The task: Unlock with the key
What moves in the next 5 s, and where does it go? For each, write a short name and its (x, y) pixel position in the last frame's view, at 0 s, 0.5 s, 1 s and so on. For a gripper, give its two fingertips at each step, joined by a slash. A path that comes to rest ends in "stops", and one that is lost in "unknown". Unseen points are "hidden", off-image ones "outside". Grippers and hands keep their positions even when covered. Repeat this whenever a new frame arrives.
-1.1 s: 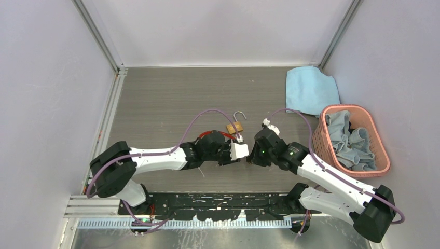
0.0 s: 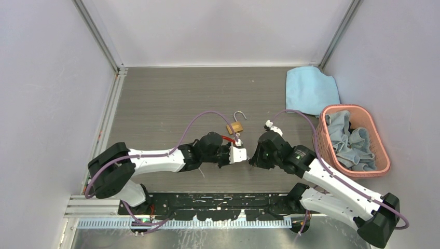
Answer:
red cable lock: (216, 147) (215, 148) (213, 149) (211, 150) (206, 150) (197, 148) (186, 144) (182, 142) (179, 141) (176, 140) (173, 138)
small silver cable lock keys: (249, 160) (248, 160) (244, 159) (246, 160) (246, 158) (234, 146) (217, 127) (213, 115) (211, 114) (202, 108) (186, 96)
robot's left gripper: (239, 158)/(239, 159) (237, 157)/(237, 158) (233, 156)/(233, 158) (227, 158)/(227, 159) (215, 159)/(215, 161) (210, 158)/(210, 160) (206, 155)/(206, 157) (205, 155)/(206, 156) (204, 157)/(205, 158) (201, 149)/(203, 152) (197, 146)/(203, 156)
robot's right gripper: (251, 162)/(252, 162) (251, 162)/(252, 162) (248, 161)/(249, 161) (243, 161)/(244, 161) (247, 159)/(248, 159) (235, 150)/(236, 150) (214, 133)/(225, 133) (215, 130)/(235, 128) (232, 125)/(254, 124) (242, 127)/(264, 127) (244, 129)/(267, 129)

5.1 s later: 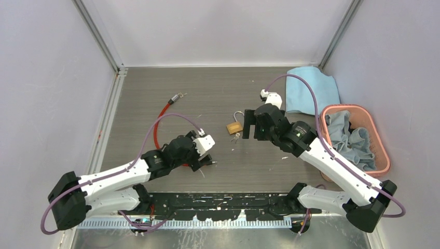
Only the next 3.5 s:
robot's left gripper: (195, 143)/(204, 158) (175, 128)/(192, 141) (145, 124)/(166, 127) (137, 126)/(157, 125) (145, 125)/(163, 124) (147, 122)/(165, 122) stops
robot's right gripper: (245, 130)/(267, 130) (251, 127)/(273, 128) (257, 122)/(280, 123) (256, 121)/(279, 121) (261, 120)/(284, 120) (277, 118)/(297, 121) (283, 122)/(302, 127) (283, 119)/(301, 124)

